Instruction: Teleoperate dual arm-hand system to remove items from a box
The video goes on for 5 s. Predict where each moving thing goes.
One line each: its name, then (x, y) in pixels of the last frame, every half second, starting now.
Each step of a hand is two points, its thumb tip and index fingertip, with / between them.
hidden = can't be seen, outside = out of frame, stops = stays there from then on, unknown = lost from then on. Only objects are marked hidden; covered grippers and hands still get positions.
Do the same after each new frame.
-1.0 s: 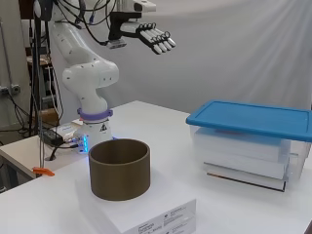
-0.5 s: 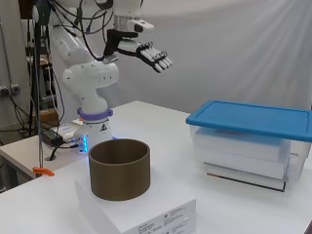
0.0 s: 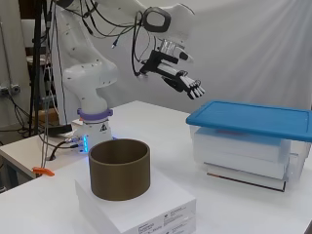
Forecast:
blue plastic lid: (258, 119) (258, 119) (258, 119) (258, 119) (258, 119) (258, 119) (259, 118) (262, 109) (257, 97) (234, 93) (212, 89)
five-fingered robot hand: (181, 90)/(203, 92) (184, 114)/(213, 105) (190, 111)/(218, 104) (194, 108)/(221, 103) (192, 103)/(220, 104) (189, 116)/(220, 110) (193, 114)/(221, 107) (199, 93)/(220, 90) (207, 62)/(225, 58) (207, 57)/(220, 52) (207, 51)/(215, 46)

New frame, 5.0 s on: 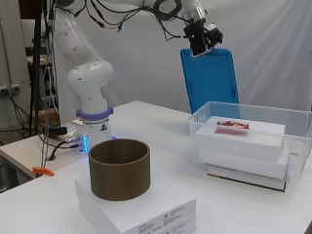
blue plastic lid: (212, 89) (196, 120) stops
red snack packet: (233, 128) (233, 128) (233, 128) (233, 128) (233, 128) (233, 128) (230, 128) (220, 127) (208, 124) (185, 90) (154, 87)
five-fingered robot hand: (207, 51)/(215, 46) (195, 37)/(210, 30) (221, 56)/(249, 56) (230, 72)/(255, 75) (224, 105)/(248, 111) (221, 115)/(247, 124) (218, 121)/(244, 124) (209, 125)/(233, 125) (199, 123)/(220, 124) (174, 89)/(196, 88) (142, 84)/(164, 84)

